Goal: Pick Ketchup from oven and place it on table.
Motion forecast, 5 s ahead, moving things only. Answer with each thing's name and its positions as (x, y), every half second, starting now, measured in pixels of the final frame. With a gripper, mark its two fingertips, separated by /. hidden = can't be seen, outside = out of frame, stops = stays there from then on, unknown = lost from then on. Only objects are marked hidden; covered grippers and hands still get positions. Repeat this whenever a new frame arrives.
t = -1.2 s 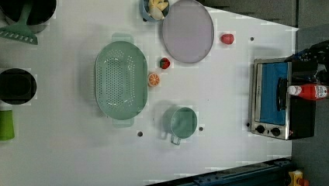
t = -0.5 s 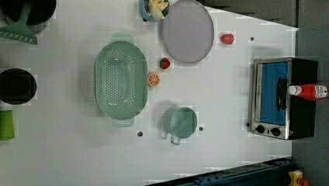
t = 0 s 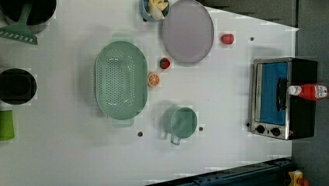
red ketchup bottle: (310, 91) (310, 91) (310, 91) (310, 91) (310, 93) (312, 93) (319, 88) (322, 78) (295, 73) (260, 81) (237, 91)
black robot gripper: outside outside outside (318, 79)/(317, 105) (317, 82)/(316, 104) (316, 84)/(315, 103) outside outside outside (255, 68)/(270, 86) (233, 80)/(246, 96)

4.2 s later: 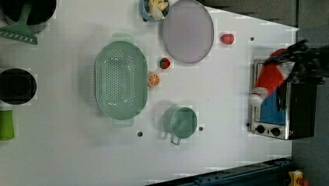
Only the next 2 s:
red ketchup bottle: (271, 76) (249, 86) (226, 95) (211, 99) (209, 97)
black robot gripper: (266, 62)/(283, 81) (244, 74)/(259, 91) (223, 85)/(234, 101) (210, 89)/(221, 105) (231, 77)/(243, 97)

